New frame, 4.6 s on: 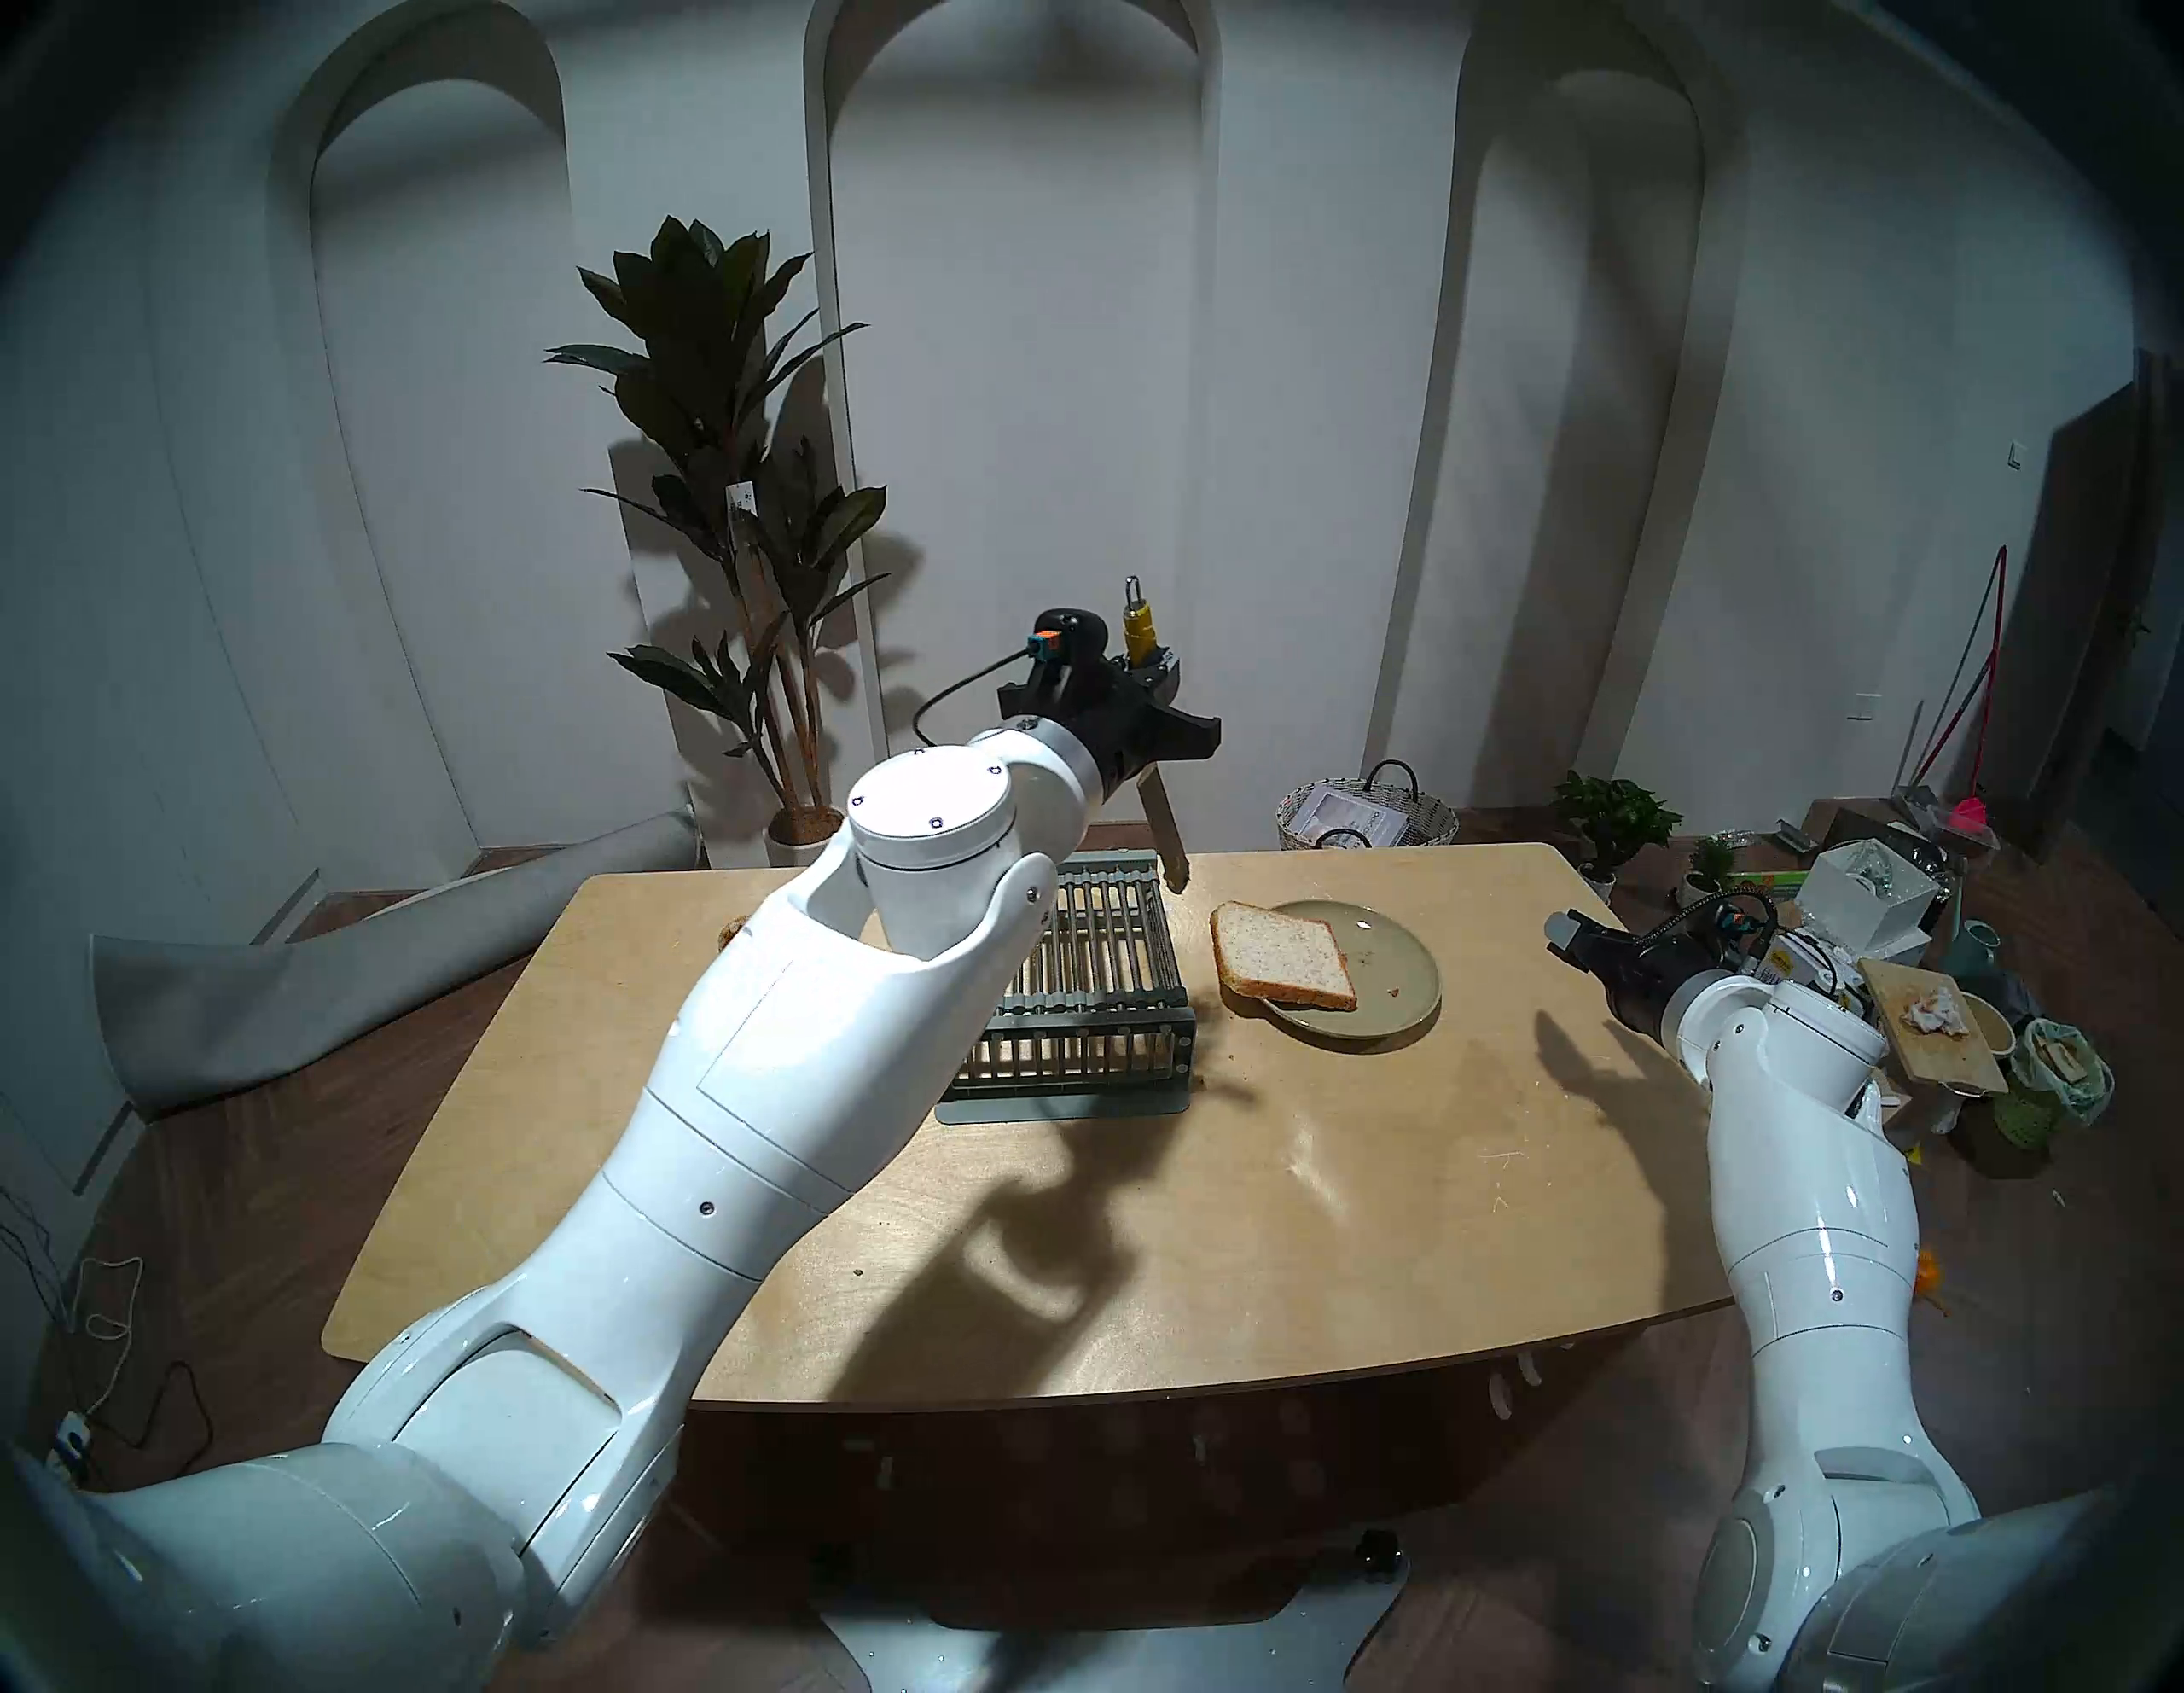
yellow-handled knife: (1157, 744) (1215, 754) (1258, 755) (1280, 759) (1280, 765) (1273, 782) (1271, 805) (1279, 813) (1270, 825) (1263, 846) (1259, 874)
robot's left gripper: (1162, 651)/(1171, 652) (1220, 661)/(1229, 662) (1266, 665)/(1274, 665) (1278, 668)/(1286, 668) (1278, 678)/(1285, 678) (1245, 703)/(1252, 701) (1246, 726)/(1253, 724) (1257, 733)/(1264, 731) (1243, 746)/(1249, 744) (1209, 748)/(1215, 746) (1208, 802)/(1214, 798)
robot's right gripper: (1598, 950)/(1533, 915) (1541, 985)/(1482, 943) (1507, 994)/(1452, 945) (1487, 1009)/(1440, 956) (1462, 1010)/(1417, 957) (1437, 998)/(1393, 946) (1425, 1006)/(1389, 964) (1416, 1000)/(1400, 981) (1413, 991)/(1404, 981) (1414, 987)/(1413, 985) (1432, 1000)/(1431, 999)

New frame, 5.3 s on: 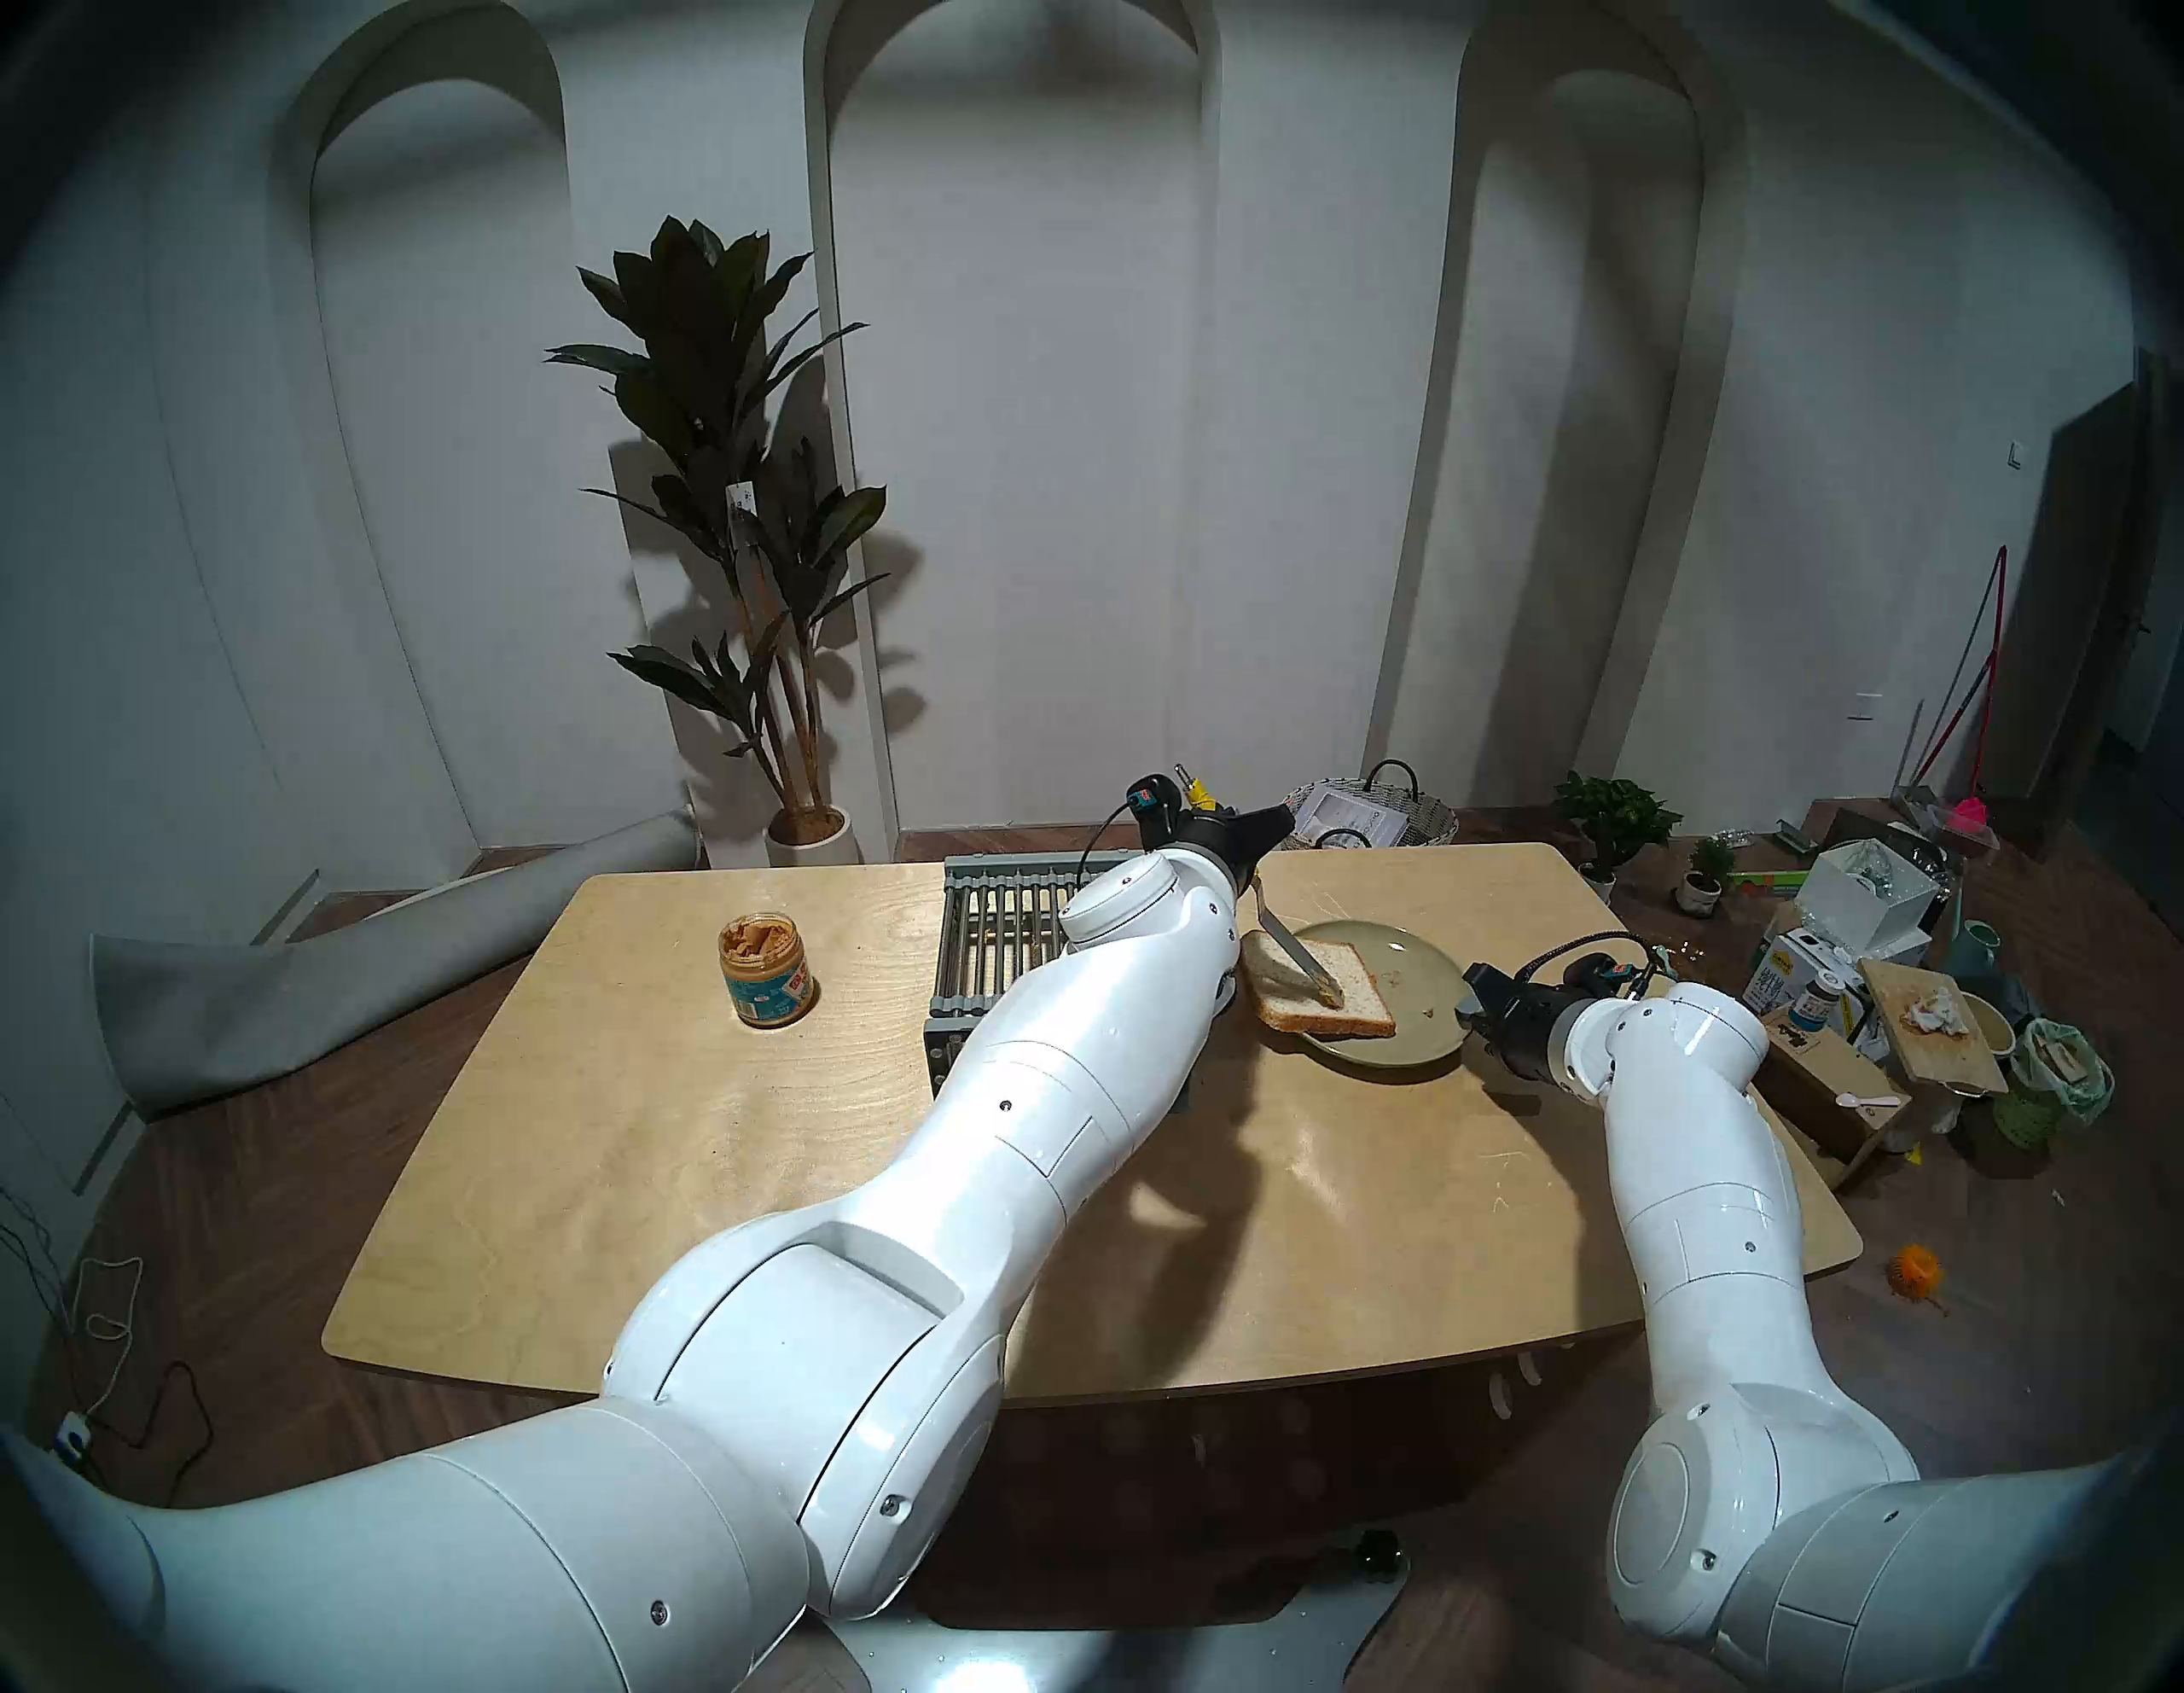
yellow-handled knife: (1256, 891) (1273, 894) (1290, 911) (1296, 908) (1302, 905) (1293, 903) (1259, 900) stops
slice of bread: (1314, 987) (1330, 987) (1344, 990) (1348, 990) (1351, 990) (1351, 988) (1349, 984) (1351, 983) stops
round olive plate: (1375, 993) (1390, 998) (1403, 1000) (1404, 999) (1406, 997) (1406, 995) stops
robot's left gripper: (1221, 817)/(1228, 813) (1232, 822)/(1238, 818) (1248, 837)/(1254, 833) (1257, 824)/(1263, 820) (1263, 827)/(1269, 823) (1258, 824)/(1263, 822) (1211, 830)/(1216, 826) (1213, 838)/(1218, 836) stops
robot's right gripper: (1450, 1006)/(1448, 1004) (1465, 1015)/(1463, 1013) (1480, 1015)/(1478, 1013) (1485, 1015)/(1483, 1014) (1484, 1012)/(1482, 1010) (1481, 1009)/(1479, 1007) (1479, 1006)/(1477, 1005) (1482, 1006)/(1480, 1004) (1485, 1004)/(1483, 1002) stops

